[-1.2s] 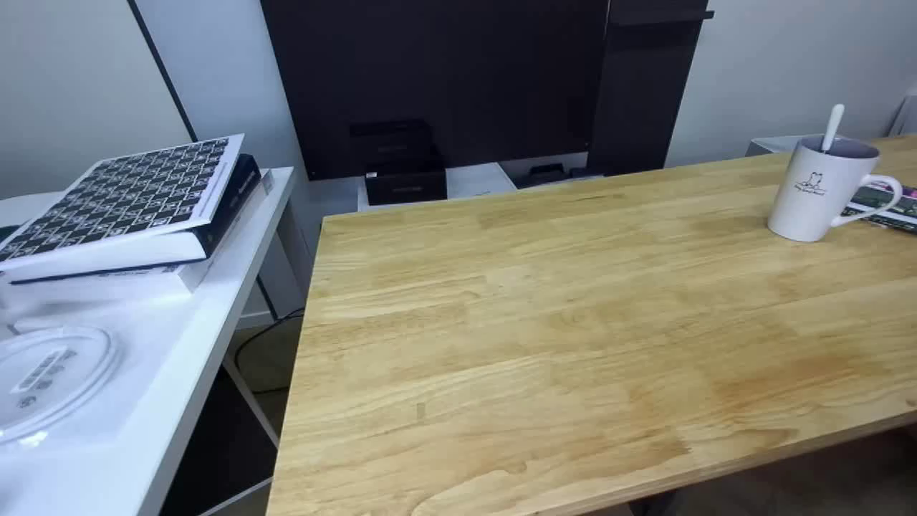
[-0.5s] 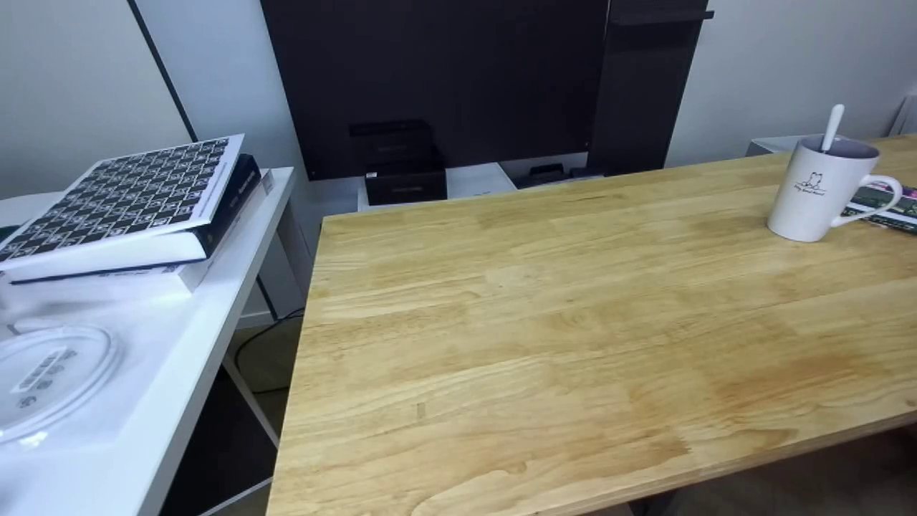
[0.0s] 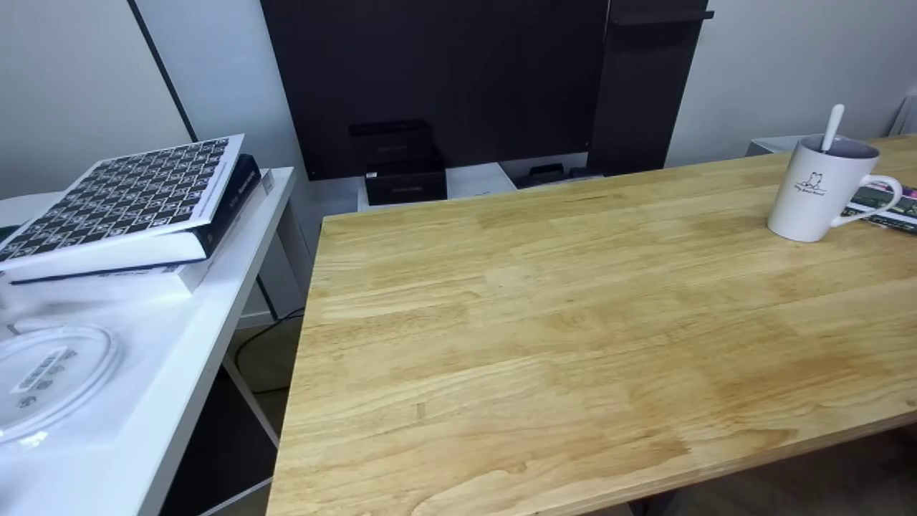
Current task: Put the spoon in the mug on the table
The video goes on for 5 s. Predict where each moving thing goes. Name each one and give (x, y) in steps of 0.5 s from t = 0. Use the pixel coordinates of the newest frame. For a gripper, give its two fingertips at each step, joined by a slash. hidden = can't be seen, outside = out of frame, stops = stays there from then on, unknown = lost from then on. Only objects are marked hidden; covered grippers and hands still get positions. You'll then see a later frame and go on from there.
gripper: outside outside outside outside outside/(872, 8) (880, 43)/(832, 48) (868, 62)/(821, 66) (864, 75)/(819, 81) (862, 77)/(818, 84) (862, 84)/(818, 90) (860, 114)/(817, 122)

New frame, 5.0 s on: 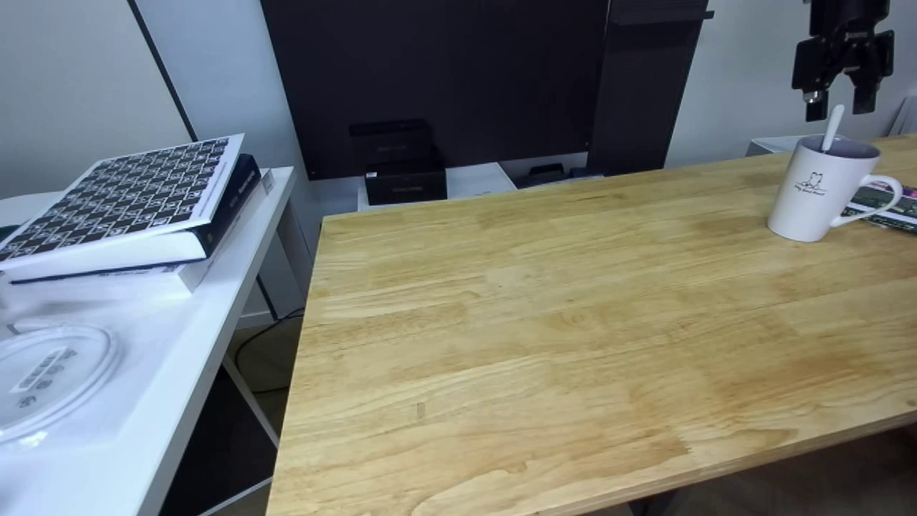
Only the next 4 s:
metal spoon with white handle: (821, 165) (821, 165) (820, 165) (812, 143) (810, 137) (815, 158) (820, 179) (802, 216) (780, 256)
gripper: (860, 114)/(817, 122) (854, 114)/(813, 122) (841, 131)/(821, 135) (819, 111)/(814, 113) (828, 45)/(822, 46) (851, 12)/(849, 9) (822, 121)/(822, 120) (798, 188)/(798, 189) (765, 172)/(761, 177)

